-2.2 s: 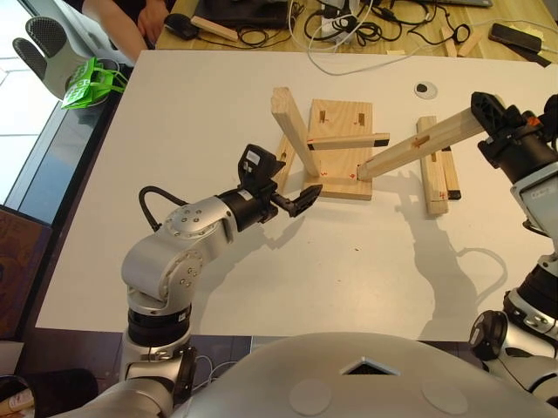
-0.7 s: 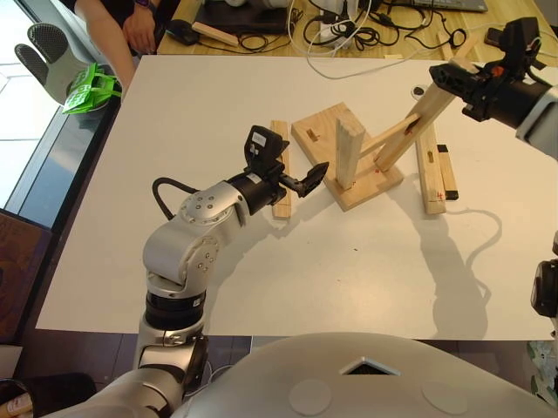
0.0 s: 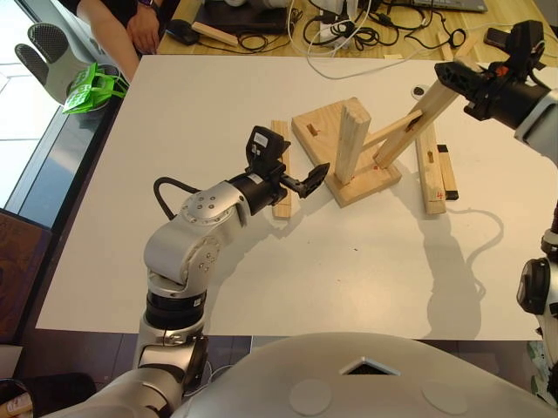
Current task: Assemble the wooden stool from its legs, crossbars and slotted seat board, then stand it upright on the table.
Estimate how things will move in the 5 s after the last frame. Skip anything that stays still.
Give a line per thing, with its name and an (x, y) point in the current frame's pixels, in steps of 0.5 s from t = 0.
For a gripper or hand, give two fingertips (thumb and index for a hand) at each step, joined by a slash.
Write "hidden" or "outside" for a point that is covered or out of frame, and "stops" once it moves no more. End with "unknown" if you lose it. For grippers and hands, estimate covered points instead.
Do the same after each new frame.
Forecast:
slotted wooden seat board: (346, 152) (346, 152) (346, 152) (346, 152) (346, 152) (345, 152) (345, 152) (341, 150) (336, 147) (336, 142) (336, 142)
wooden stool leg: (425, 113) (425, 113) (425, 113) (425, 113) (424, 113) (424, 112) (422, 113) (417, 109) (411, 102) (414, 91) (414, 90)
black-tipped wooden crossbar: (387, 132) (387, 132) (387, 132) (387, 132) (387, 132) (387, 132) (385, 133) (381, 131) (376, 126) (380, 120) (381, 120)
left gripper: (290, 143)/(330, 164) (291, 142)/(330, 163) (292, 142)/(331, 163) (292, 141)/(332, 163) (293, 140)/(334, 161) (295, 138)/(335, 159) (295, 138)/(335, 159) (296, 137)/(336, 158) (297, 135)/(338, 156) (297, 134)/(338, 153) (295, 120)/(338, 138)
right gripper: (435, 69)/(450, 60) (434, 70)/(449, 61) (433, 71)/(448, 62) (432, 71)/(447, 63) (432, 71)/(446, 62) (431, 71)/(446, 62) (428, 73)/(443, 64) (421, 70)/(436, 61) (410, 64)/(432, 54) (407, 59)/(445, 45) (395, 85)/(423, 61)
hand on the left: (139, 74)/(133, 87) (137, 77)/(131, 90) (135, 80)/(128, 93) (134, 82)/(128, 95) (139, 76)/(134, 88) (145, 70)/(139, 82) (145, 70)/(139, 82) (147, 67)/(142, 79) (150, 62)/(146, 74) stops

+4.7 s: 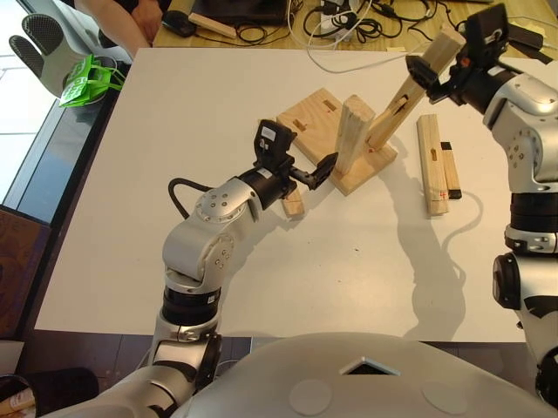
slotted wooden seat board: (336, 140) (336, 143) (322, 144) (309, 143) (309, 143) (308, 146) (308, 144) (312, 144) (323, 145) (348, 152) (386, 166)
wooden stool leg: (351, 135) (351, 137) (349, 136) (346, 135) (346, 135) (342, 139) (341, 140) hidden hidden (429, 123) (486, 120)
wooden stool leg: (415, 87) (414, 92) (394, 85) (377, 77) (379, 74) (379, 80) (381, 77) (383, 76) (386, 66) (400, 61) (423, 64)
black-tipped wooden crossbar: (382, 118) (381, 121) (371, 113) (362, 104) (362, 104) hidden (361, 107) (370, 104) (382, 99) (409, 98) (447, 102)
wooden leg marked 3: (281, 168) (281, 169) (278, 172) (276, 173) (276, 173) (276, 174) (276, 173) (276, 174) (276, 176) (276, 183) (277, 193)
wooden leg marked 4: (432, 165) (431, 165) (432, 165) (433, 165) (433, 165) (433, 165) (433, 165) hidden hidden (443, 163) (456, 160)
left gripper: (297, 133)/(338, 152) (293, 112)/(338, 129) (284, 100)/(332, 115) (260, 88)/(310, 96) (214, 67)/(269, 64) (214, 66)/(269, 64) (136, 54)/(188, 43) (3, 66)/(16, 41) (20, 80)/(53, 54) (39, 93)/(83, 67) (60, 100)/(101, 77)
right gripper: (406, 57)/(450, 42) (387, 104)/(405, 74) (377, 93)/(391, 60) (377, 50)/(398, 27) (388, 0)/(414, 0) (344, 91)/(363, 71) (341, 24)/(353, 24) (166, 118)/(170, 114) (282, 100)/(289, 97) (391, 82)/(400, 80) (463, 65)/(471, 64)
hand on the left: (148, 57)/(144, 69) (150, 62)/(146, 74) (150, 60)/(145, 72) (149, 57)/(144, 69) (148, 57)/(144, 69) (148, 60)/(144, 72) (127, 79)/(119, 96) (127, 86)/(119, 104) (135, 72)/(129, 87) (140, 65)/(134, 78) (137, 68)/(131, 82)
hand on the right: (135, 31)/(147, 42) (139, 37)/(151, 47) (139, 35)/(152, 45) (137, 31)/(150, 42) (135, 31)/(147, 42) (137, 34)/(149, 44) (114, 35)/(127, 47) (107, 39)/(121, 52) (123, 36)/(136, 47) (131, 34)/(144, 45) (128, 34)/(141, 46)

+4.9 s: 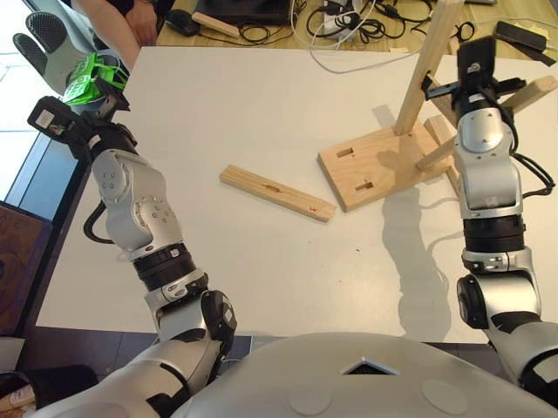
slotted wooden seat board: (385, 165) (388, 167) (371, 194) (367, 198) stops
wooden stool leg: (486, 123) (488, 111) (447, 109) (441, 107) (436, 106) stops
wooden stool leg: (425, 64) (415, 63) (356, 91) (345, 96) (337, 100) stops
black-tipped wooden crossbar: (448, 103) (443, 100) (398, 113) (391, 116) (385, 118) stops
wooden leg marked 4: (455, 160) (459, 159) (462, 161) (463, 161) (460, 162) (446, 166) (442, 166) (433, 166) stops
black-tipped wooden crossbar: hidden hidden hidden hidden (478, 163) (464, 172) (463, 172) (463, 172) (463, 172) (464, 172) hidden
left gripper: (57, 102)/(98, 77) (71, 94)/(115, 73) (74, 91)/(117, 71) (56, 67)/(105, 44) (43, 50)/(95, 25) (48, 64)/(96, 38) (50, 67)/(99, 41) (51, 68)/(99, 42) (54, 71)/(103, 46) (55, 72)/(105, 47) outside
right gripper: (469, 68)/(477, 68) (440, 52)/(447, 49) (364, 84)/(365, 76) outside outside (482, 173)/(484, 167) (462, 179)/(465, 175) (446, 187)/(449, 184) (461, 192)/(463, 185) (465, 195)/(466, 186) outside

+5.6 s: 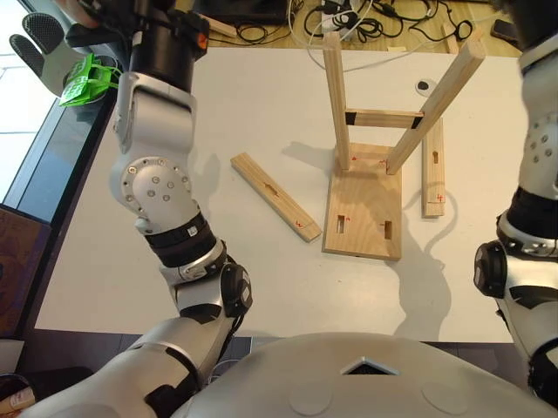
black-tipped wooden crossbar: hidden (335, 17) (321, 24) (314, 26) (235, 27) (195, 43) (213, 82) (231, 120) (246, 143) (255, 142) (256, 108)
left gripper: outside (240, 0)/(301, 0) (282, 0)/(310, 0) (275, 0)/(294, 0) (203, 0)/(220, 0) (169, 17)/(184, 16) (192, 58)/(205, 57) (214, 100)/(226, 98) (232, 124)/(243, 121) (244, 123)/(254, 120) (243, 85)/(255, 81)
right gripper: outside (339, 59)/(359, 35) (332, 64)/(354, 37) (334, 74)/(356, 47) (352, 133)/(371, 91) (361, 167)/(379, 113) (355, 162)/(378, 102) (349, 156)/(376, 92) (345, 153)/(375, 86) (343, 153)/(374, 87) (324, 186)/(336, 134)

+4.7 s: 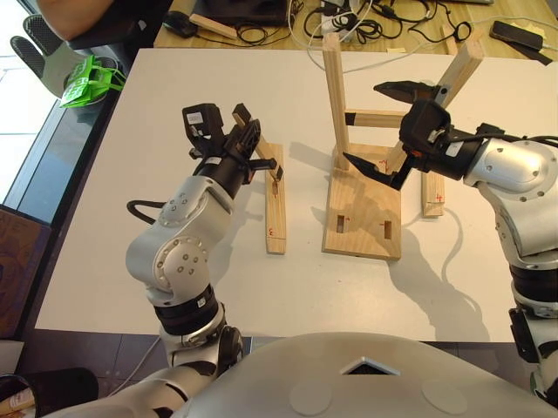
wooden leg marked 3: (276, 198) (276, 198) (276, 198) (276, 198) (276, 198) (275, 198) (272, 197) (263, 192) (259, 187) stops
black-tipped wooden crossbar: (258, 142) (255, 85) (264, 84) (255, 82) (251, 100) (258, 159) (252, 163) (250, 158) (239, 142) (240, 148) (245, 157)
left gripper: (248, 122)/(259, 119) (239, 60)/(253, 56) (249, 59)/(264, 55) (238, 58)/(253, 55) (235, 78)/(248, 75) (248, 141)/(257, 139) (241, 144)/(250, 143) (241, 138)/(252, 138) (228, 123)/(239, 122) (228, 128)/(239, 127) (234, 137)/(244, 136)
right gripper: (343, 152)/(373, 87) (312, 209)/(311, 165) (259, 159)/(262, 139) (270, 163)/(272, 152) (297, 158)/(299, 155) (351, 138)/(353, 135) (348, 140)/(350, 137) (347, 136)/(348, 132) (347, 129)/(349, 126) stops

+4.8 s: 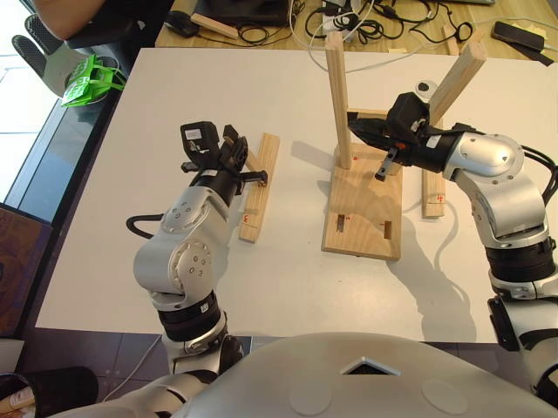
wooden leg marked 3: (259, 187) (259, 187) (260, 187) (252, 181) stops
left gripper: (235, 137)/(245, 136) (233, 137)/(243, 137) (235, 135)/(246, 136) (238, 133)/(248, 136) (237, 134)/(247, 137) (237, 134)/(247, 138) (218, 105)/(238, 108) (173, 30)/(218, 31) (159, 0)/(213, 0) (172, 0)/(226, 0) (192, 17)/(247, 23)
right gripper: (348, 126)/(350, 123) (348, 126)/(350, 123) (346, 126)/(348, 123) (346, 121)/(348, 117) (346, 115)/(348, 110) (359, 104)/(362, 100) (377, 96)/(381, 93) (373, 97)/(376, 94) (369, 94)/(373, 92) (366, 89)/(370, 86) (363, 93)/(367, 91)

